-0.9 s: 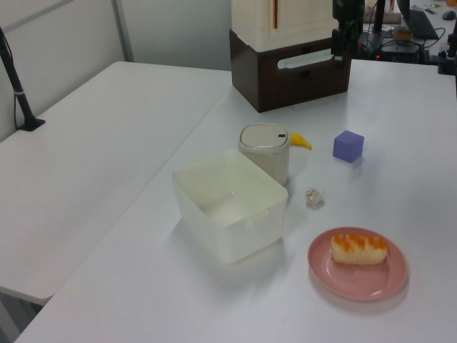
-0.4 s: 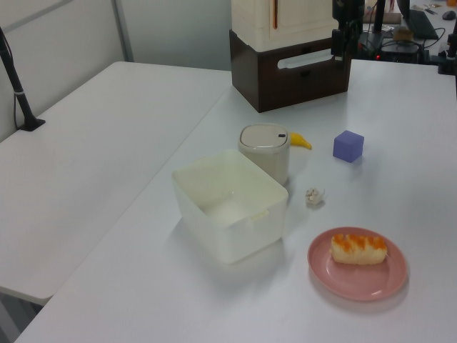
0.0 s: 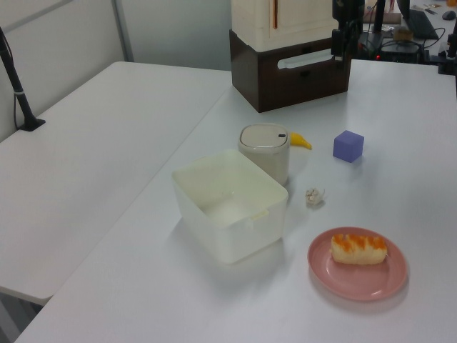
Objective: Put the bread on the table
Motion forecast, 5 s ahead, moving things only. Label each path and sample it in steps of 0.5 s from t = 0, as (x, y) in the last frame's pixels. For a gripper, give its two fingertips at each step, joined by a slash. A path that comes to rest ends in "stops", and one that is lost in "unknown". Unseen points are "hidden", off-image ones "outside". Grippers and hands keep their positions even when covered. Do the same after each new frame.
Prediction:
bread roll with orange topping: (358, 249) (358, 249) (358, 249) (358, 249) (358, 249) (358, 249) (358, 249) (358, 249) (358, 249) (355, 243) (339, 210)
gripper: (353, 55)/(340, 69) (352, 55)/(340, 69) (349, 56)/(337, 70) (346, 66)/(334, 79) (338, 79)/(328, 93) (322, 106)/(316, 122) (328, 152)/(328, 174) (352, 216)/(358, 246) (356, 236)/(361, 266) (353, 241)/(355, 252) (335, 161)/(336, 171)

